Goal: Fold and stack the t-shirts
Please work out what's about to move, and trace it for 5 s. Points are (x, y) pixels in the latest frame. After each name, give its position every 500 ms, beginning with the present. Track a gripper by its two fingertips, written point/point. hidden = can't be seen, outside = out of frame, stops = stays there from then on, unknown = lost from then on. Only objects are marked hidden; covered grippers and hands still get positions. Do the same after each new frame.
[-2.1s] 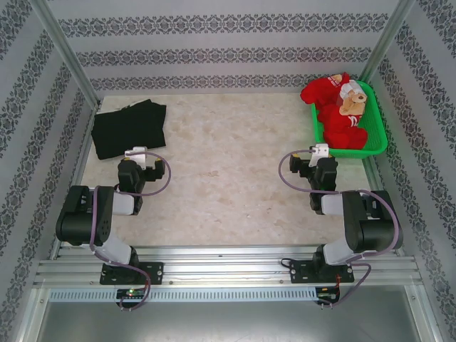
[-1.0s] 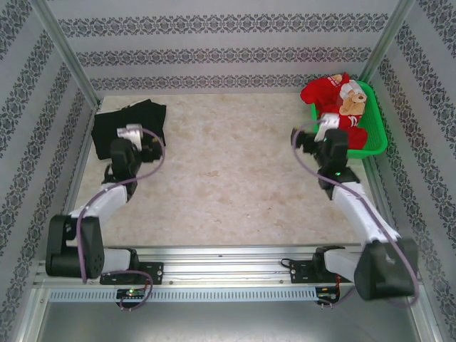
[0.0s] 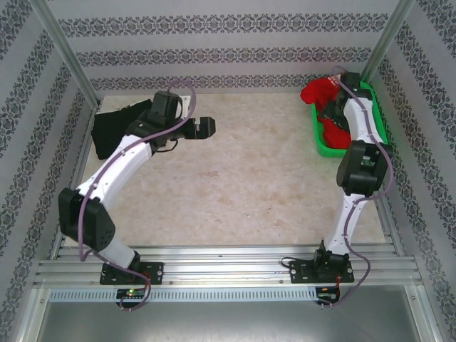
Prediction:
red t-shirt with bear print: (339, 111) (339, 111) (339, 111) (339, 111) (338, 111) (338, 111) (317, 103) (265, 80) (216, 170) (229, 173) (230, 173)
robot's left gripper: (189, 126)/(212, 126) (184, 106)/(206, 111) (180, 108)/(203, 113) (179, 108)/(202, 112) (175, 105)/(200, 109) (177, 102)/(202, 106) (171, 102)/(196, 105) (153, 72)/(182, 73) (140, 70)/(170, 72) (197, 129)/(222, 133) (196, 154)/(220, 155)
robot's right gripper: (328, 118)/(344, 128) (331, 133)/(333, 134) (348, 92)/(348, 92) (331, 100)/(345, 109) (322, 127)/(336, 136) (327, 143)/(329, 144) (342, 80)/(342, 81) outside (270, 78)/(270, 78) (289, 136)/(292, 139) (291, 148)/(308, 160)

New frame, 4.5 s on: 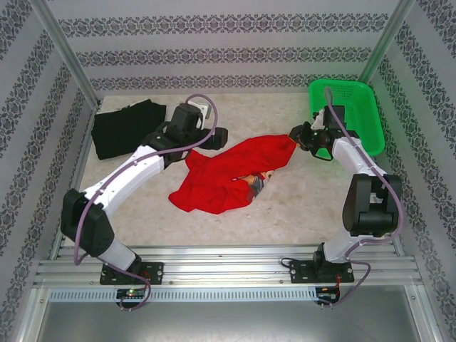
red t-shirt with bear print: (229, 173) (230, 173) (231, 174) (232, 172) (233, 170) (233, 166) (257, 131) (299, 81) (241, 140) (232, 148) (233, 148)
robot's left gripper: (197, 129)/(222, 133) (196, 155)/(220, 155) (214, 166)/(221, 165) (221, 150)/(221, 150) (222, 142)/(222, 142) (226, 135)/(226, 135) (242, 76)/(243, 76) (241, 49)/(241, 49) (183, 116)/(183, 116) (177, 126)/(183, 125) (208, 142)/(229, 142)
robot's right gripper: (289, 136)/(292, 139) (290, 149)/(308, 160) (286, 166)/(306, 177) (287, 155)/(304, 163) (281, 154)/(293, 159) (290, 144)/(290, 144) (328, 75)/(328, 75) (360, 30)/(360, 31) (265, 121)/(265, 121) (235, 157)/(235, 157) (248, 161)/(253, 167)

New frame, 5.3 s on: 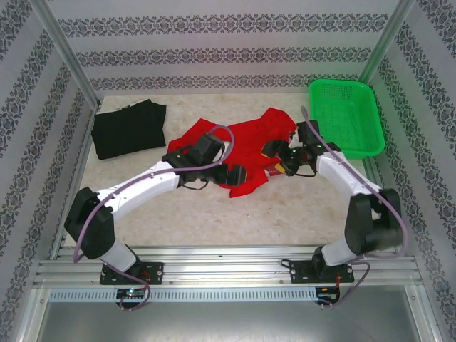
red t-shirt with bear print: (234, 148) (234, 148) (234, 148) (234, 147) (236, 146) (228, 152) (218, 159) (213, 163) (215, 161) (224, 112) (228, 115)
robot's left gripper: (221, 175)/(242, 177) (221, 201)/(241, 197) (231, 195)/(245, 191) (240, 191)/(240, 191) (213, 144)/(213, 144) (175, 155)/(175, 155) (149, 177)/(150, 177) (146, 191)/(146, 191) (146, 195)/(146, 195) (149, 78)/(149, 78) (146, 101)/(147, 101)
robot's right gripper: (262, 154)/(275, 166) (271, 157)/(288, 169) (278, 157)/(296, 169) (286, 161)/(303, 174) (285, 161)/(302, 175) (273, 162)/(290, 175) (277, 151)/(294, 164) (269, 158)/(283, 165) (277, 156)/(277, 157) (305, 49)/(305, 50) (311, 102)/(311, 102)

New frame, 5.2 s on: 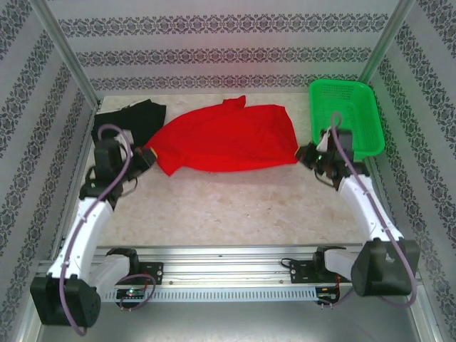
red t-shirt with bear print: (227, 138) (229, 163) stops
robot's left gripper: (154, 152)/(154, 152) (155, 189)/(156, 189) (156, 192)/(156, 192) stops
robot's right gripper: (297, 152)/(298, 153) (292, 198)/(302, 205) (295, 190)/(304, 198) (292, 185)/(299, 190) (290, 185)/(295, 188) (291, 190)/(298, 194) (290, 189)/(298, 193) (289, 187)/(294, 190) (289, 186)/(297, 190) (288, 187)/(296, 191) (286, 191)/(293, 194)

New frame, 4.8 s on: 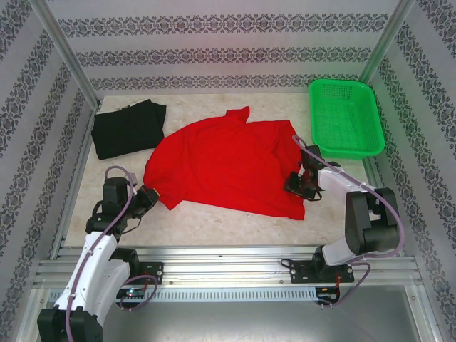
red t-shirt with bear print: (229, 165) (229, 165) (229, 165) (229, 165) (229, 165) (229, 163) (229, 158) (233, 166) (238, 173) (240, 177) (241, 178)
robot's left gripper: (157, 194)/(157, 194) (157, 195)/(158, 195) (157, 196)/(158, 195) (157, 195)/(157, 195) (157, 196)/(157, 196) (157, 196)/(157, 196) (154, 181)/(154, 181) (152, 116)/(152, 116) (155, 154)/(155, 154) (157, 191)/(157, 190) (158, 194)/(158, 194)
robot's right gripper: (287, 189)/(294, 193) (289, 192)/(292, 193) (291, 184)/(291, 184) (282, 185)/(291, 189) (282, 191)/(291, 193) (287, 192)/(287, 192) (292, 166)/(292, 166) (306, 123)/(307, 123) (295, 169)/(295, 169) (290, 196)/(301, 203) (299, 204)/(308, 211)

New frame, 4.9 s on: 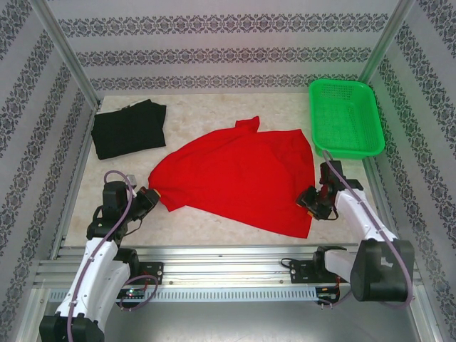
red t-shirt with bear print: (241, 178) (241, 178) (241, 178) (241, 178) (241, 177) (243, 173) (240, 152) (237, 114) (237, 73) (237, 62) (237, 70)
robot's left gripper: (158, 194)/(158, 194) (159, 194)/(159, 194) (159, 195)/(159, 194) (159, 194)/(159, 194) (159, 194)/(159, 194) (158, 193)/(158, 193) (145, 131)/(145, 131) (138, 58)/(138, 58) outside outside outside
robot's right gripper: (299, 204)/(308, 212) (299, 201)/(307, 207) (296, 202)/(305, 207) (294, 204)/(303, 209) (297, 206)/(299, 207) (299, 201)/(299, 201) (317, 131)/(317, 131) (345, 68)/(345, 68) outside outside outside

